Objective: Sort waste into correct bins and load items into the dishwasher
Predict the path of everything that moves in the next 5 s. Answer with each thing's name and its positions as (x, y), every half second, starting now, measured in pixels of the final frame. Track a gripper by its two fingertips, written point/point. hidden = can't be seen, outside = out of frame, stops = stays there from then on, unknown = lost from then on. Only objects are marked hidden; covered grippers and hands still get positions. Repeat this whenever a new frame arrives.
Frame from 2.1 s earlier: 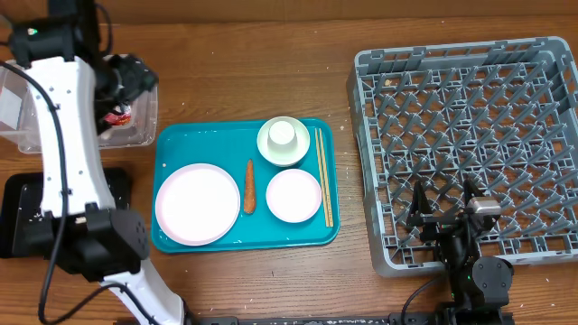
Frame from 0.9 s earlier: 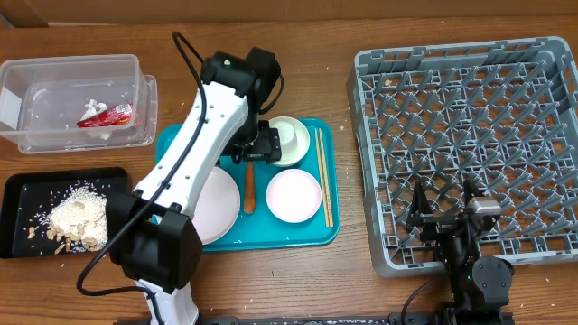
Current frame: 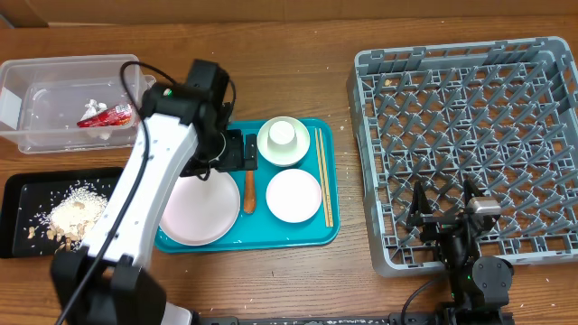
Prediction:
robot's left gripper: (208, 171)/(254, 166) (225, 173)/(268, 170) (224, 165)/(263, 164) (227, 171)/(264, 169) (233, 174)/(266, 172) (236, 172)/(269, 171) (236, 178)/(268, 175) (238, 180)/(267, 177) (237, 183)/(266, 180) stops

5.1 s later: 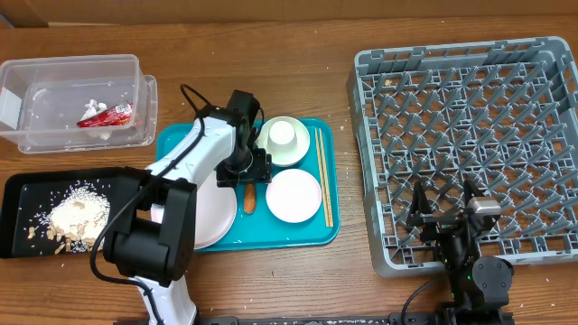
orange carrot: (249, 187) (249, 187) (249, 187) (249, 184) (234, 161) (178, 138) (122, 155) (68, 182) (60, 201) (75, 212) (81, 214)
robot's left gripper: (237, 185)/(266, 182) (241, 188)/(268, 186) (246, 187)/(257, 187) (247, 188)/(254, 188) (230, 159)/(236, 158) (173, 134)/(179, 130) (130, 147)/(136, 143) (64, 184)/(68, 178) (57, 205)/(60, 199) (72, 215)/(75, 208) (70, 218)/(76, 206)

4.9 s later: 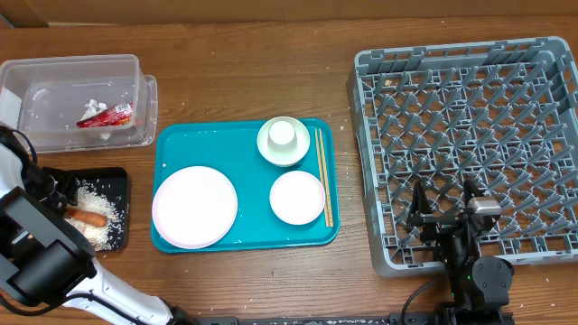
robot's left gripper: (70, 218)/(76, 206) (78, 217)/(84, 205) (67, 207)/(81, 172) (116, 166)/(142, 136) (199, 166)/(244, 153) (201, 166)/(245, 153) (201, 168)/(246, 155) (141, 181)/(182, 156) (108, 205)/(140, 167) (109, 206)/(137, 165) (107, 197)/(134, 157)
robot's right gripper: (414, 185)/(462, 182) (414, 185)/(462, 182) (414, 185)/(462, 182) (414, 185)/(462, 182) (414, 185)/(462, 182) (414, 185)/(462, 182) (414, 185)/(462, 182) (414, 185)/(462, 182) (414, 185)/(462, 182) (379, 207)/(414, 185) (373, 221)/(390, 198)

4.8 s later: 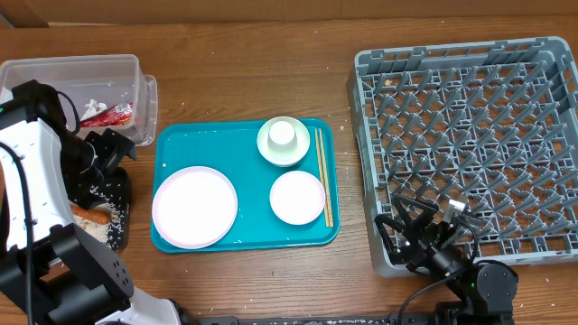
robot's right gripper: (372, 219)/(392, 197) (375, 225)/(391, 199) (373, 203)/(395, 185) (326, 184)/(359, 172) (271, 192)/(316, 182) (248, 188)/(290, 182) (248, 188)/(290, 183) (264, 194)/(294, 191) (266, 200)/(286, 197) (271, 202)/(281, 200) (271, 198)/(272, 198)

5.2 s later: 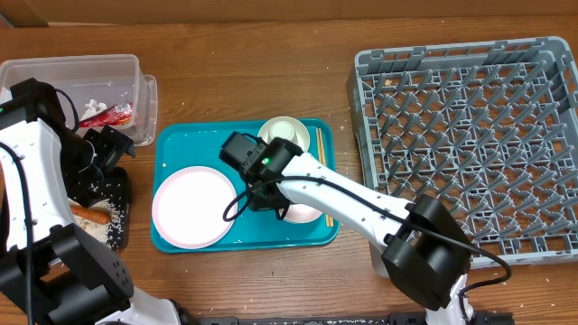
small pink bowl: (301, 195) (350, 142) (435, 70) (454, 52) (444, 68) (450, 71) (461, 83) (466, 99) (469, 106) stops
robot's right gripper: (274, 200)/(274, 200) (320, 135)/(320, 135) (434, 49)/(435, 49) (447, 49)/(447, 49) (443, 63)/(443, 63) (452, 66)/(452, 66) (488, 80)/(491, 86) (527, 76)/(551, 101) (375, 96)/(407, 103) (271, 160)/(309, 153) (258, 130)/(300, 123)

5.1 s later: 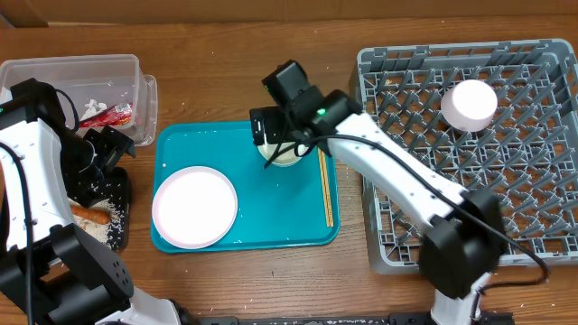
white cup: hidden hidden hidden hidden hidden (542, 108) (539, 132) stops
pale green bowl: (283, 142) (283, 142) (284, 143) (285, 144) (286, 144) (286, 144) (286, 144) (286, 144) (289, 143) (295, 141) (300, 139)
robot's right gripper: (259, 131)/(300, 124) (265, 137)/(304, 130) (272, 140)/(299, 135) (283, 131)/(308, 127) (438, 60)/(468, 70) (565, 94)/outside (535, 100)/(567, 130) (367, 87)/(402, 94) (260, 159)/(289, 151) (271, 170)/(290, 165) (278, 152)/(278, 152)

